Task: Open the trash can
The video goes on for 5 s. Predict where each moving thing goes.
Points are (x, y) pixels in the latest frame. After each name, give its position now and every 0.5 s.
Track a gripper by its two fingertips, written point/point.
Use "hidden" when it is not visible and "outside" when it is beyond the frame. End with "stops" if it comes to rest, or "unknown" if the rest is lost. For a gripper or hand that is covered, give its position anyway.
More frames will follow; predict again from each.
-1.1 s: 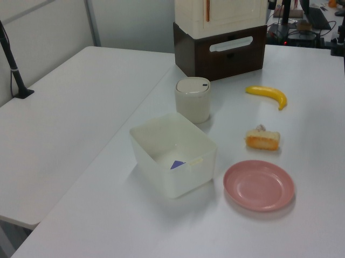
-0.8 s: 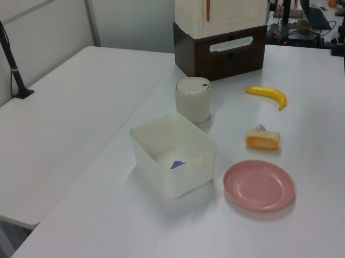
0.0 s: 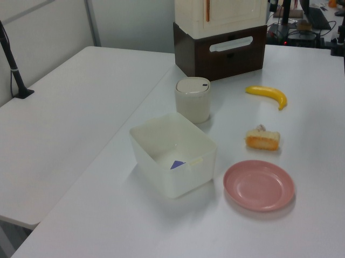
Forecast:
gripper: (285, 7)/(272, 11) (284, 7)/(272, 12) (284, 8)/(272, 12) (284, 7)/(272, 12) (283, 9)/(271, 14) (267, 19)/(255, 25) (229, 45)/(218, 49) (208, 67)/(208, 67) (198, 84)/(198, 84) stops

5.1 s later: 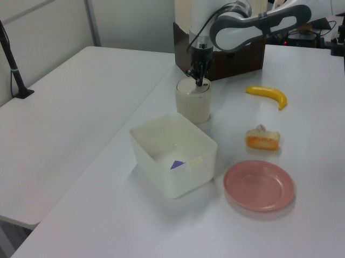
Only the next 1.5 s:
gripper: (199, 83)/(198, 83) (203, 55)/(203, 55) (228, 22)/(228, 22) (270, 2)/(270, 2)

